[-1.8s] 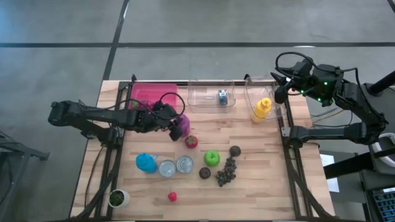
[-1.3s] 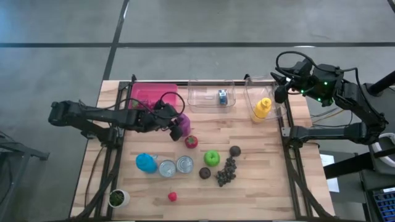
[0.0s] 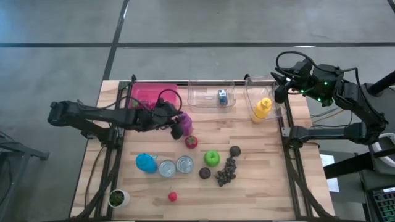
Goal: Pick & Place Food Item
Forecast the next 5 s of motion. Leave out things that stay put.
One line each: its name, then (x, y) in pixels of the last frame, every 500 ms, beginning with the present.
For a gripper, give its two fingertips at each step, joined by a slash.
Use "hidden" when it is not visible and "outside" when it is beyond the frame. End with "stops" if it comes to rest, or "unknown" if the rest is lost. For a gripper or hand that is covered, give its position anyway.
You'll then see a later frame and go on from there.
purple bottle: (185, 124) (185, 124) (186, 125) (186, 125) (186, 125) (186, 125) (186, 125) (187, 125) (188, 124) (195, 122) (205, 120)
robot's left gripper: (183, 112)/(186, 116) (183, 114)/(185, 118) (184, 114)/(187, 118) (184, 115)/(187, 119) (184, 115)/(187, 119) (184, 115)/(187, 119) (185, 115)/(187, 118) (185, 115)/(186, 118) (186, 115)/(187, 118) (188, 112)/(190, 115) (197, 109)/(199, 111)

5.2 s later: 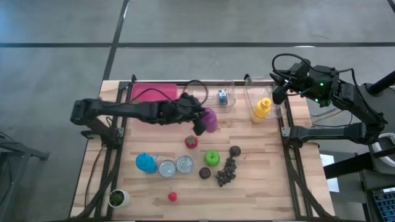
purple bottle: (209, 120) (221, 124) stops
robot's left gripper: (207, 110)/(209, 113) (221, 114)/(222, 117) (219, 116)/(221, 119) (219, 116)/(221, 119) (218, 114)/(221, 120) (217, 109)/(220, 116) (206, 100)/(207, 104) (188, 98)/(189, 99) (183, 100)/(183, 100) stops
robot's right gripper: (269, 74)/(272, 72) (269, 74)/(272, 72) (269, 74)/(272, 72) (269, 74)/(272, 72) (269, 74)/(272, 72) (269, 74)/(272, 72) (269, 74)/(272, 72) (248, 98)/(249, 96) (237, 114)/(237, 114) (230, 122)/(230, 122) (226, 123)/(226, 120)

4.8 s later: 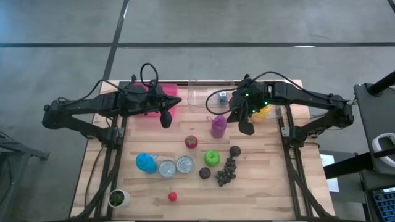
purple bottle: (219, 126) (219, 126) (219, 126) (219, 126) (219, 126) (219, 126) (219, 126) (219, 126) (219, 124) (223, 110) (231, 80)
robot's right gripper: (227, 122)/(227, 122) (222, 123)/(221, 117) (220, 122)/(218, 115) (221, 122)/(220, 117) (221, 121)/(220, 118) (221, 121)/(220, 118) (220, 121)/(220, 117) (220, 120)/(220, 118) (221, 118)/(221, 116) (227, 105)/(227, 103) (241, 69)/(242, 67)

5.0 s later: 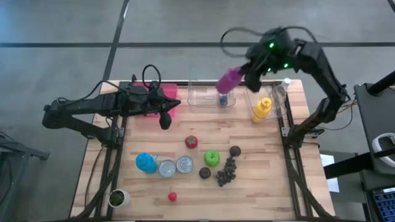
purple bottle: (230, 80) (244, 74) (258, 68) (267, 66) (268, 72) (270, 78) (269, 80) (268, 83) (267, 85) stops
robot's right gripper: (240, 72)/(240, 70) (266, 42)/(268, 41) (272, 45)/(273, 45) (273, 47)/(274, 47) (279, 53)/(281, 53) (275, 63)/(276, 63) (272, 67)/(273, 67) (271, 71)/(272, 71) stops

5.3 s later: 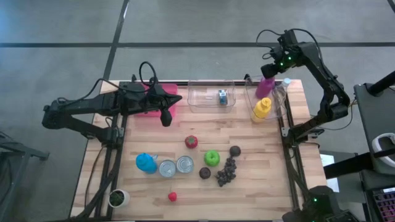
robot's left gripper: (182, 97)/(182, 97) (182, 97)/(182, 97) (182, 97)/(182, 97) (181, 95)/(181, 96) (181, 96)/(181, 96) (179, 95)/(180, 95) (178, 99)/(178, 99) (177, 101)/(177, 101) (177, 100)/(177, 101) (178, 103)/(178, 104) (177, 112)/(177, 112)
robot's right gripper: (268, 73)/(271, 72) (267, 68)/(271, 67) (274, 48)/(277, 46) (267, 62)/(268, 61) (257, 83)/(258, 81) (252, 90)/(252, 88) (250, 92)/(251, 90) (250, 92)/(250, 90) (249, 97)/(249, 96) (245, 112)/(245, 112) (245, 114)/(245, 113)

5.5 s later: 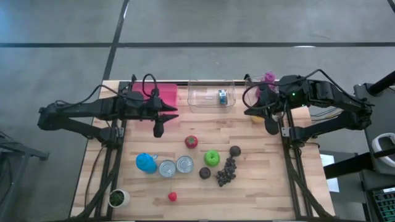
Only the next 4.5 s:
robot's left gripper: (178, 110)/(178, 116) (182, 113)/(183, 119) (184, 114)/(184, 120) (183, 115)/(183, 121) (182, 115)/(183, 121) (188, 122)/(189, 126) (189, 129)/(191, 137) (190, 130)/(193, 145) (190, 134)/(193, 149) (189, 135)/(192, 149)

